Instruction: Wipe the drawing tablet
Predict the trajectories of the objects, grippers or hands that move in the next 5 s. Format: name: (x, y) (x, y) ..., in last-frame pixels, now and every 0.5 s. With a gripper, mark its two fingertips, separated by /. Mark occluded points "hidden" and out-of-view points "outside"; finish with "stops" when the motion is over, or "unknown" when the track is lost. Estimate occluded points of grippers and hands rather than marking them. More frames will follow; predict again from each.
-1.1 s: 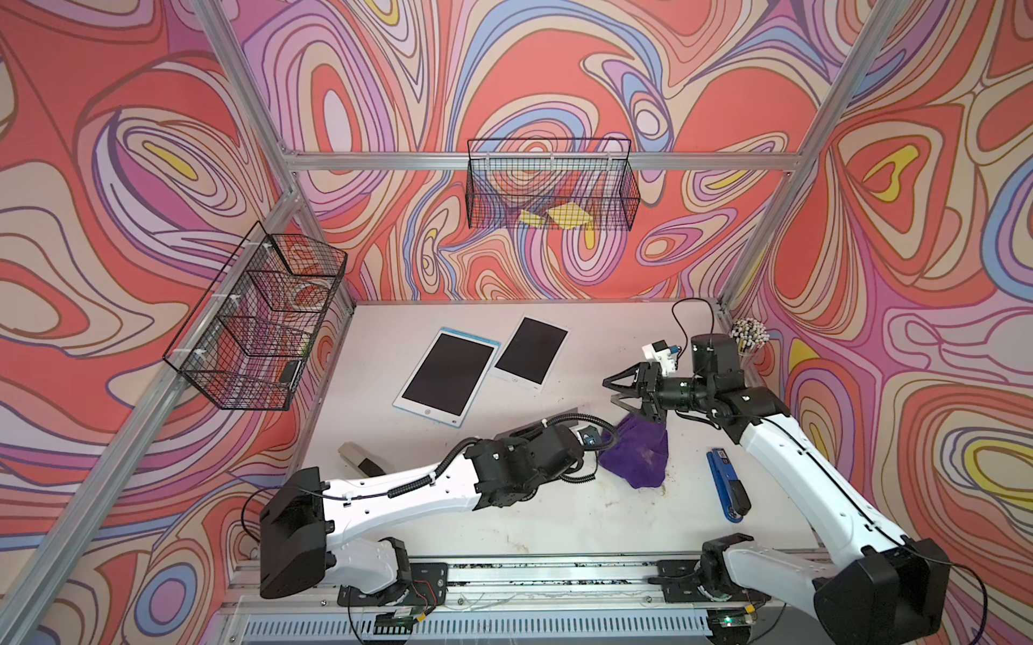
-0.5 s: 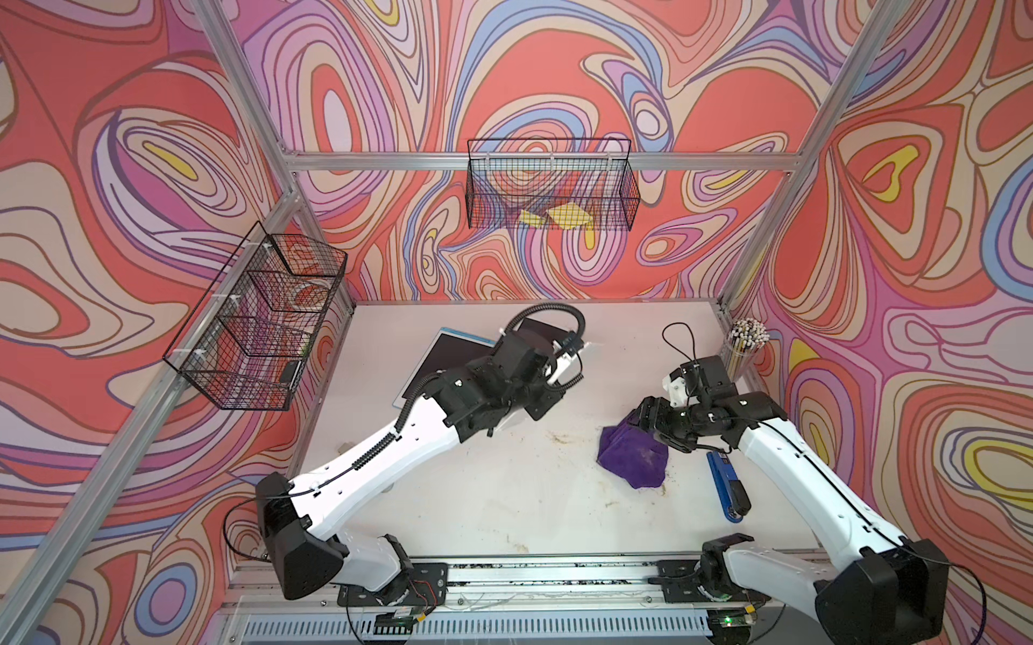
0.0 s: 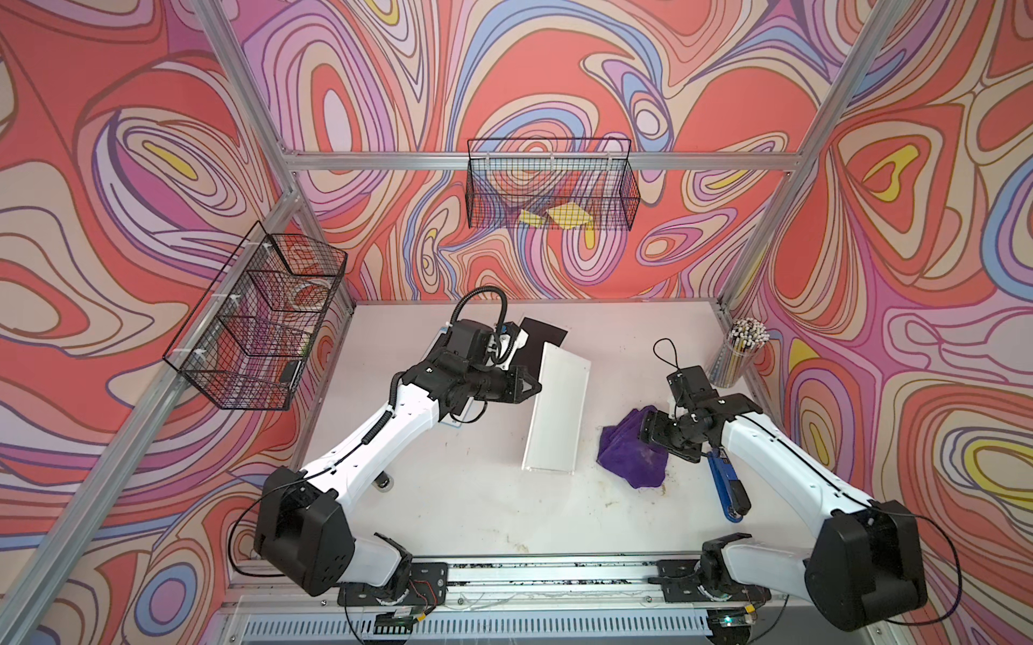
white drawing tablet with dark screen: (557, 408) (545, 445) (545, 460) (548, 463) (549, 463) (547, 458) (544, 453) (544, 453) (529, 384) (546, 364) (558, 347)
purple cloth: (634, 450) (631, 450) (626, 451) (601, 417) (549, 420) (553, 436) (573, 453) (592, 405) (642, 460) stops
robot's left gripper: (540, 387)/(541, 387) (519, 425)/(520, 425) (511, 444)/(512, 443) (516, 446)/(516, 445) (516, 446)/(517, 445) (513, 442)/(514, 442) (511, 437)/(512, 436) (512, 437)/(513, 436) (508, 368)/(508, 368) (553, 342)/(554, 343) (591, 339)/(591, 340)
robot's right gripper: (639, 437)/(671, 450) (624, 445)/(655, 454) (618, 446)/(642, 450) (611, 427)/(615, 428) (545, 415)/(548, 416) (534, 483)/(538, 484) (573, 453)/(577, 455) (591, 403)/(594, 405) (644, 452)/(648, 454) (649, 425)/(675, 438) (671, 428)/(699, 442)

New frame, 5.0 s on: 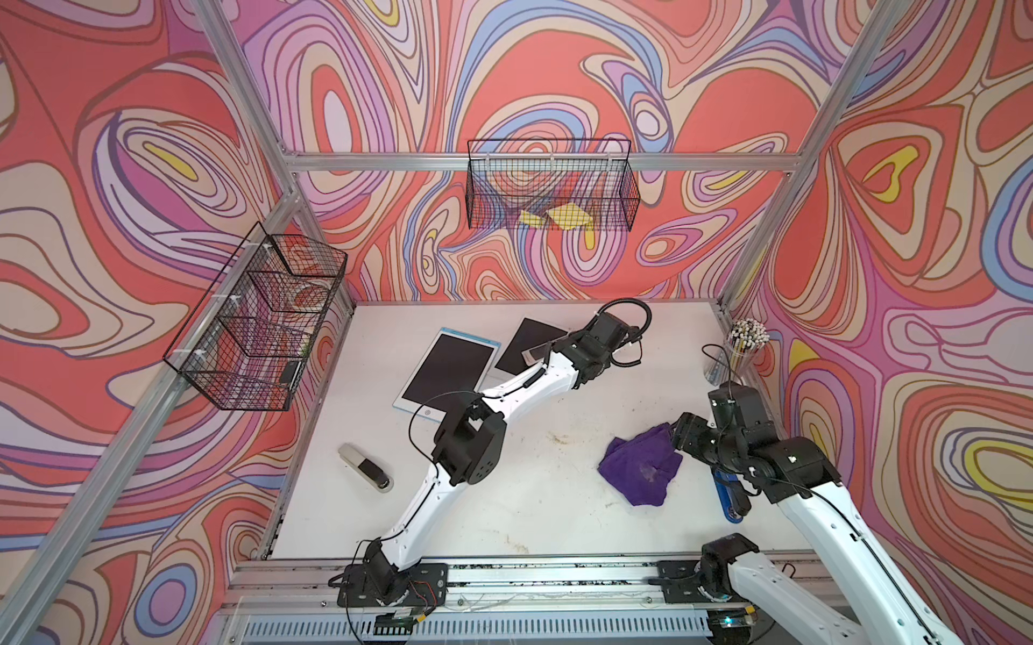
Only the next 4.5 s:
white drawing tablet with dark screen: (558, 347) (598, 356) (617, 360) stops
robot's left gripper: (591, 339)/(591, 340) (638, 363)/(638, 364) (642, 371)/(642, 375) (642, 362)/(646, 396) (575, 316)/(607, 346) (476, 352)/(518, 359) (408, 405)/(452, 401) (380, 413)/(422, 403) (387, 406)/(428, 402) (400, 385)/(439, 386)
robot's right gripper: (671, 428)/(699, 442) (711, 422)/(738, 441) (724, 431)/(753, 451) (716, 435)/(744, 454) (678, 413)/(704, 428) (658, 380)/(684, 391) (667, 383)/(697, 389) (653, 390)/(687, 392) (657, 367)/(696, 372) (657, 371)/(695, 377)

